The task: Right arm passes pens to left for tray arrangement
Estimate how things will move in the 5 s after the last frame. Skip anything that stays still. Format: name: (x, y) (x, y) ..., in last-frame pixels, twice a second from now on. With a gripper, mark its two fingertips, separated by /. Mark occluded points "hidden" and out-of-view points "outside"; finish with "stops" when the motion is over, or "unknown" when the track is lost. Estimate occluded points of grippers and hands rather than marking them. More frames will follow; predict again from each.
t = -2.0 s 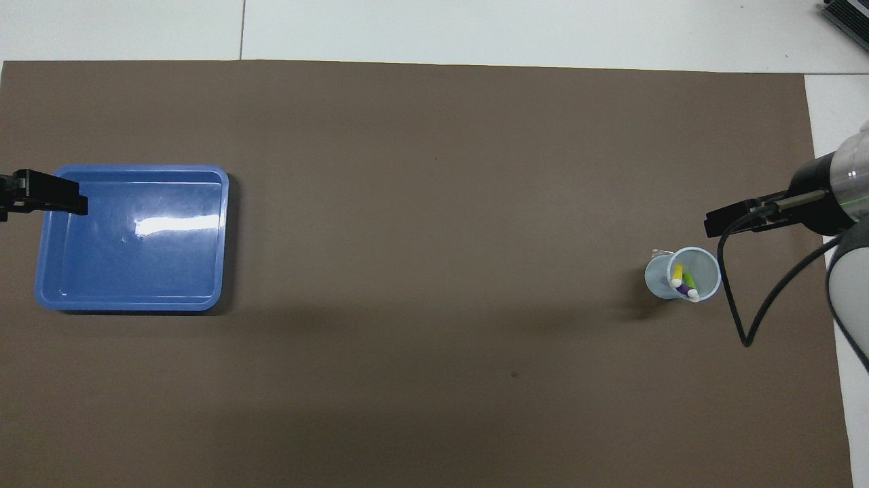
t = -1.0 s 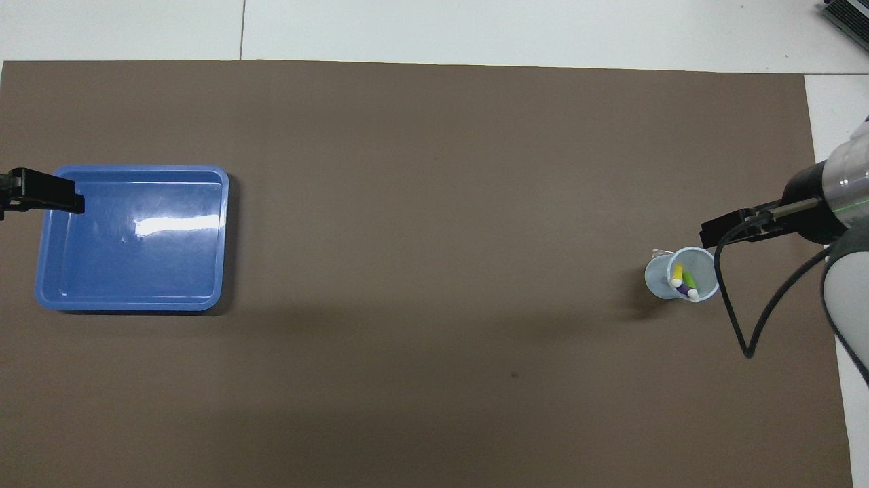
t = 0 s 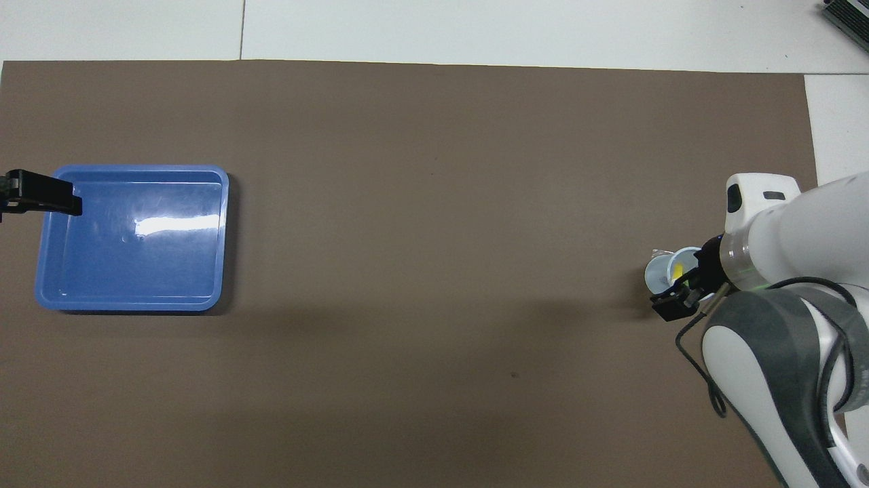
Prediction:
purple pen: hidden hidden (680, 287) (680, 287) (680, 287) (681, 285) (682, 275) (692, 271) (651, 276) (542, 287) (392, 294)
robot's left gripper: (72, 206)/outside (89, 209)/(12, 213) (96, 225)/(21, 229) (102, 243)/(29, 248) (130, 249)/(60, 260) (151, 256)/(87, 273) (197, 253)/(150, 288) (259, 241)/(233, 292) (272, 262)/(252, 319) (269, 247)/(264, 311) (266, 225)/(275, 292)
robot's right gripper: (695, 259)/(656, 300) (694, 261)/(667, 296) (698, 266)/(671, 298) (692, 278)/(672, 302) (693, 280)/(672, 304) (690, 283)/(682, 293) (692, 269)/(686, 277) (697, 260)/(691, 269) (679, 254)/(671, 263) (528, 276)/(517, 281) (405, 288)/(394, 285)

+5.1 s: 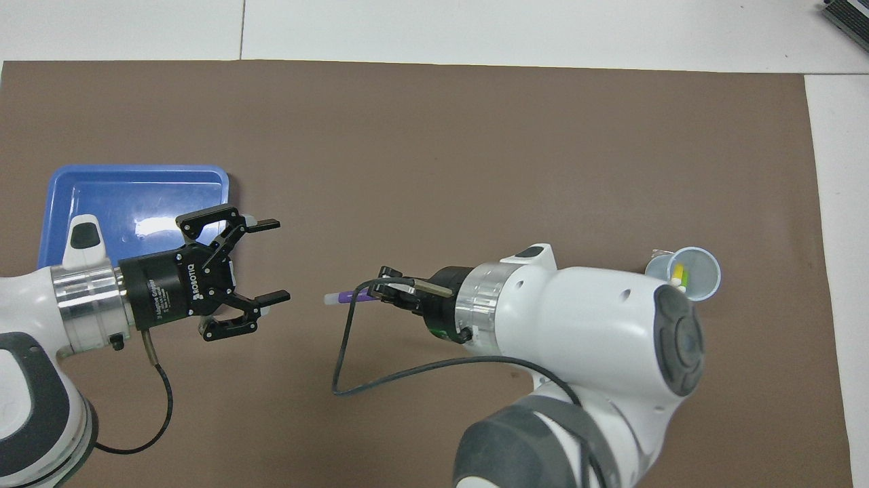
purple pen: (357, 296) (319, 297) (318, 291) (318, 291) (318, 291) (318, 290) (319, 289) (321, 299) (306, 319) (237, 329) (168, 306)
robot's left gripper: (274, 223)/(283, 289) (294, 229)/(304, 295) (306, 239)/(314, 304) (327, 253)/(333, 312) (311, 253)/(317, 311) (318, 264)/(322, 299) (321, 277)/(322, 289) (324, 283)/(325, 295) (309, 303)/(306, 314) (236, 311)/(228, 317) (169, 301)/(158, 302)
robot's right gripper: (382, 292)/(371, 288) (346, 300)/(337, 292) (347, 295)/(339, 287) (348, 295)/(339, 287) (347, 295)/(339, 287) (347, 295)/(339, 287) (347, 294)/(339, 286) (362, 302)/(333, 272) (475, 290)/(424, 273) (597, 282)/(543, 302) (685, 243)/(646, 283)

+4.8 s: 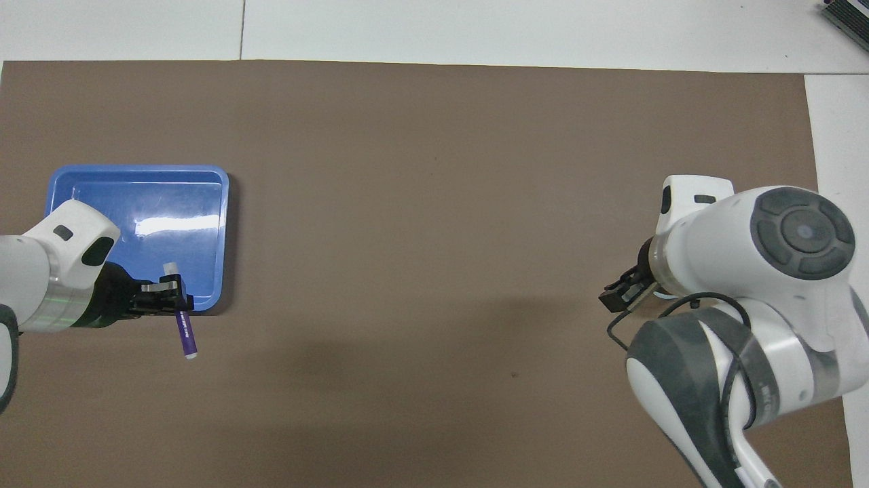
purple pen: (181, 312) (144, 295) (153, 272) (158, 259) (176, 239) (187, 238) stops
yellow pen: hidden (678, 274) (678, 274) (678, 274) (678, 274) (683, 265) (709, 256) (711, 256) (560, 271) (469, 271) (405, 270)
robot's left gripper: (186, 302)/(176, 305) (153, 286)/(142, 286) (162, 260)/(152, 260) (170, 244)/(160, 245) (182, 229)/(173, 229) (192, 231)/(183, 232) (207, 232)/(174, 233) (209, 231)/(163, 234) (204, 216)/(158, 235) (213, 206)/(178, 254) (251, 217)/(233, 279)
robot's right gripper: (659, 249)/(615, 288) (690, 261)/(661, 288) (681, 272)/(655, 291) (680, 273)/(659, 287) (678, 271)/(666, 279) (687, 257)/(680, 264) (720, 244)/(713, 253) (698, 250)/(690, 259) (582, 265)/(572, 267) (476, 264)/(466, 259) (407, 275)/(399, 267)

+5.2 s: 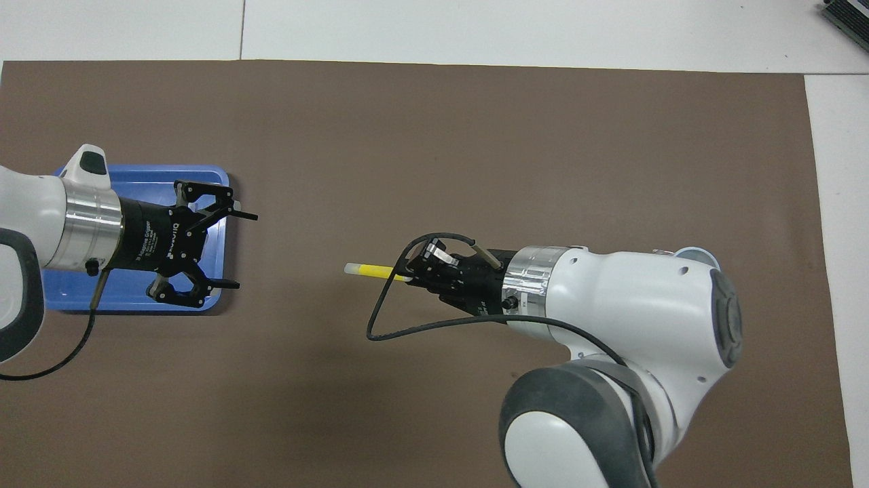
yellow pen: (379, 272) (335, 274) (335, 274) (335, 277) (334, 282) (329, 282) (316, 283) (254, 297) (190, 299) (107, 292) (105, 261)
robot's left gripper: (257, 218)/(246, 282) (320, 225)/(317, 289) (344, 246)/(341, 308) (349, 268)/(348, 290) (347, 271)/(347, 283) (346, 272)/(345, 284) (334, 270)/(333, 282) (274, 288)/(268, 297) (175, 302)/(165, 307) (104, 296)/(93, 297) (114, 270)/(104, 270)
robot's right gripper: (386, 274)/(378, 266) (361, 280)/(354, 272) (362, 280)/(355, 272) (361, 281)/(354, 273) (360, 282)/(353, 274) (364, 285)/(352, 271) (401, 301)/(362, 263) (541, 292)/(489, 301) (662, 277)/(620, 307) (683, 274)/(651, 303) (691, 274)/(660, 302)

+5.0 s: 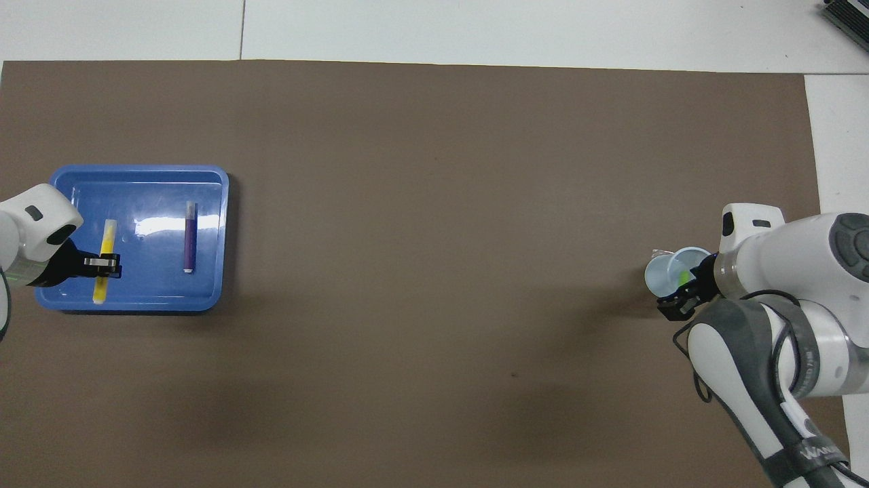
yellow pen: (105, 262) (116, 245) (131, 241) (138, 240) (147, 240) (147, 240) (151, 240) (151, 240) hidden hidden (151, 240)
green pen: (683, 281) (683, 281) (683, 281) (683, 281) (683, 281) (687, 282) (687, 280) (621, 285) (499, 280) (391, 283) (337, 282)
robot's left gripper: (114, 271)/(103, 271) (124, 254)/(114, 254) (140, 247)/(131, 247) (149, 246)/(140, 246) (155, 244)/(134, 244) (155, 242)/(124, 242) (153, 229)/(102, 235) (178, 230)/(125, 252) (204, 222)/(157, 262) (249, 216)/(221, 277) (274, 217)/(271, 285)
robot's right gripper: (692, 275)/(661, 303) (685, 273)/(657, 298) (685, 275)/(666, 294) (684, 276)/(673, 287) (684, 277)/(673, 287) (687, 279)/(679, 287) (706, 267)/(698, 275) (669, 266)/(661, 275) (518, 274)/(506, 274) (413, 275)/(403, 268) (367, 281)/(358, 273)

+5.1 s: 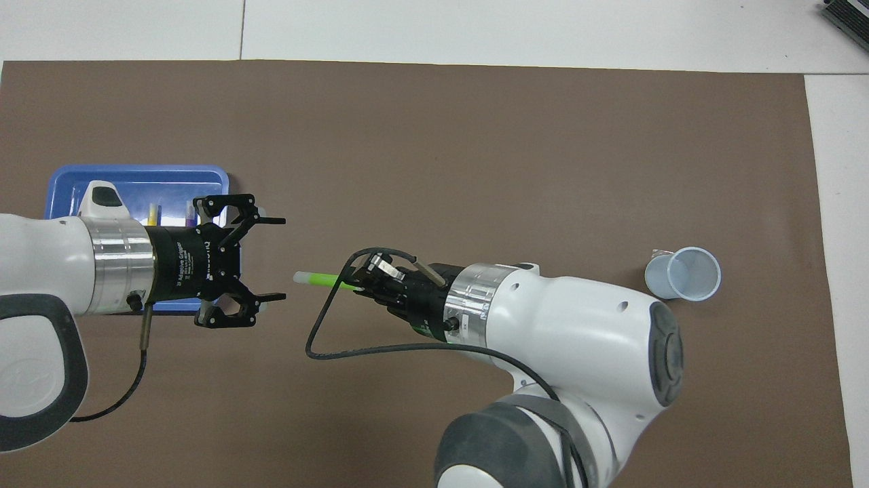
green pen: (329, 281) (320, 284) (320, 287) (320, 292) (320, 293) (321, 293) (310, 297) (206, 335) (94, 350) (51, 340) (46, 320)
robot's left gripper: (278, 222)/(279, 290) (320, 245)/(323, 313) (327, 263)/(331, 324) (331, 280)/(332, 293) (331, 281)/(332, 293) (332, 282)/(333, 294) (317, 284)/(316, 296) (224, 322)/(218, 331) (100, 347)/(90, 351) (54, 345)/(42, 345) (67, 308)/(56, 308)
robot's right gripper: (356, 284)/(347, 275) (347, 286)/(338, 278) (347, 286)/(338, 278) (345, 290)/(336, 282) (345, 290)/(336, 282) (351, 292)/(334, 276) (397, 303)/(349, 272) (524, 289)/(468, 289) (630, 286)/(572, 297) (697, 256)/(635, 265) (715, 244)/(650, 256)

